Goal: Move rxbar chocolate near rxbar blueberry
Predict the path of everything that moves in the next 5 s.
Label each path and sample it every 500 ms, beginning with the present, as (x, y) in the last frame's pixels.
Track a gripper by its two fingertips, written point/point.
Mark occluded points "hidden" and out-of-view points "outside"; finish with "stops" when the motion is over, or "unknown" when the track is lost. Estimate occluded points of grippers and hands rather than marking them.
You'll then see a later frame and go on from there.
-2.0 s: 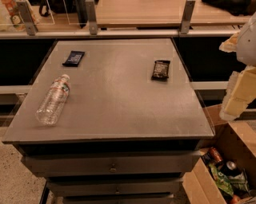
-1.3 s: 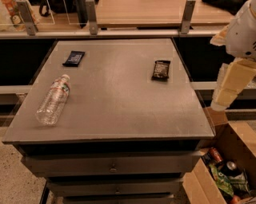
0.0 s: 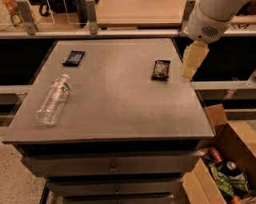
robot gripper: (184, 80)/(185, 31) (180, 78)/(180, 33) (177, 76)/(176, 35) (173, 76)/(172, 37) (169, 78)/(168, 40) (166, 81)/(168, 44) (164, 83)/(168, 48) (163, 84)/(167, 52) (159, 83)/(164, 54) (156, 81)/(160, 58) (155, 79)/(156, 65)

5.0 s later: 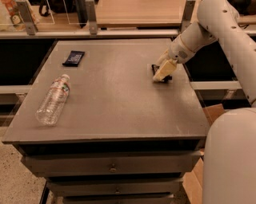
black rxbar chocolate bar: (162, 73) (160, 67) (158, 61) (138, 51) (134, 50) (126, 47) (114, 41) (106, 39) (100, 41) (101, 43) (98, 47)
robot gripper: (155, 79)/(156, 65) (154, 73)/(155, 58) (153, 67)/(153, 52) (133, 58)/(132, 42) (129, 57)/(127, 40) (121, 53)/(119, 37) (110, 48)/(108, 31) (100, 45)/(100, 29) (95, 47)/(95, 31) (94, 49)/(96, 33) (91, 52)/(94, 37)

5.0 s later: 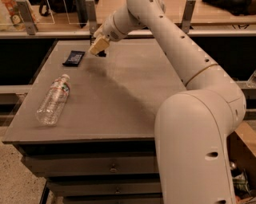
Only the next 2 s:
black rxbar chocolate bar: (98, 47) (93, 49) (89, 51) (88, 50) (88, 49)
robot gripper: (91, 52)/(94, 37) (86, 55)/(89, 40) (82, 57)/(85, 42) (81, 55)/(85, 41) (80, 53)/(86, 40)

